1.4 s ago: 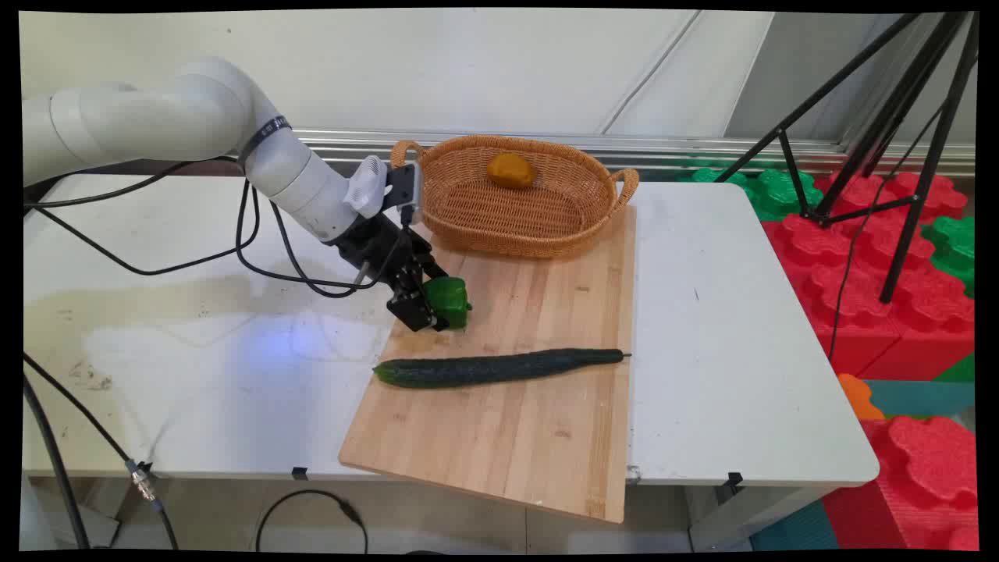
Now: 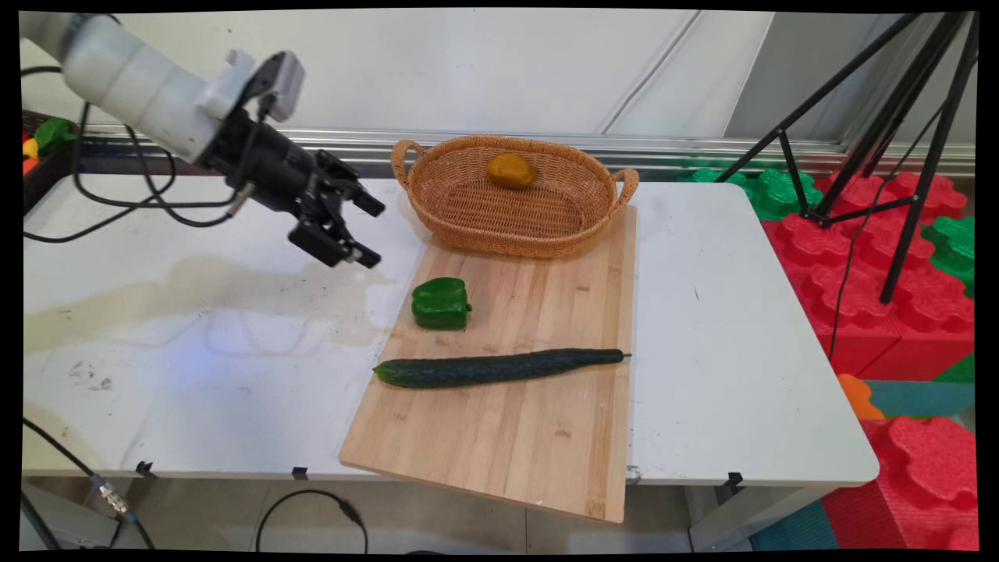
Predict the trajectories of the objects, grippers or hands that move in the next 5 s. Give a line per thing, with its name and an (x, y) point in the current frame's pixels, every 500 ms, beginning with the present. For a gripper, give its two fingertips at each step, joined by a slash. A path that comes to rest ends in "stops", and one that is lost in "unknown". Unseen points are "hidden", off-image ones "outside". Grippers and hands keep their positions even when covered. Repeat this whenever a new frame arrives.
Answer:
black robot gripper: (381, 209)/(375, 261) (357, 188)/(351, 240) (374, 158)/(373, 206) (428, 130)/(433, 175) (461, 129)/(465, 174) (486, 131)/(486, 177) (496, 138)/(488, 185) (505, 144)/(495, 188) (510, 150)/(500, 186) (512, 151)/(502, 183) (501, 145)/(491, 178)

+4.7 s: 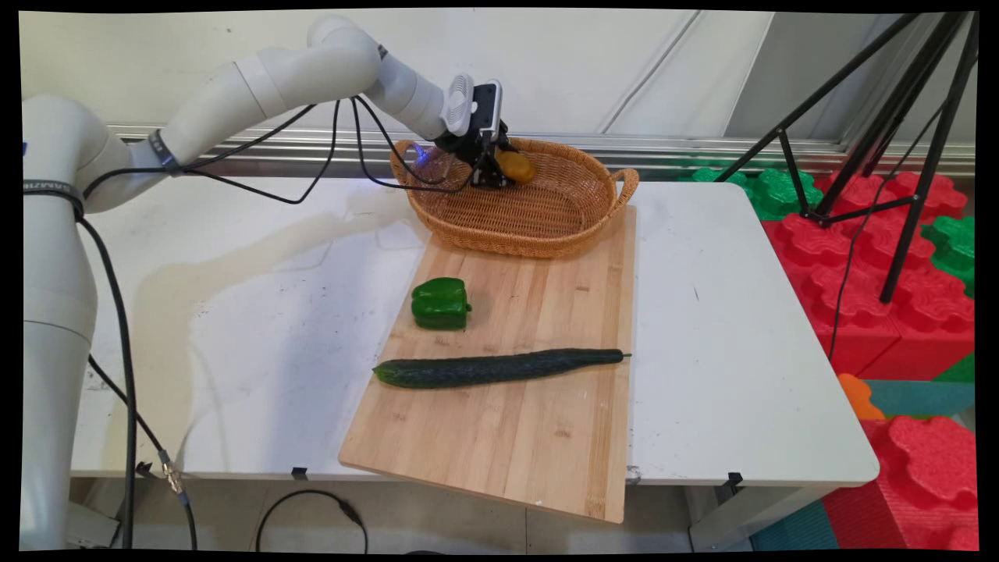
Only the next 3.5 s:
yellow-brown potato: (514, 165) (500, 158) (482, 143) (460, 143) (455, 169) (474, 217) (507, 269) (526, 300)
black robot gripper: (510, 150)/(501, 183) (496, 143)/(486, 175) (477, 126)/(472, 160) (453, 124)/(456, 163) (445, 149)/(449, 188) (464, 195)/(466, 235) (498, 249)/(500, 286) (519, 281)/(521, 317)

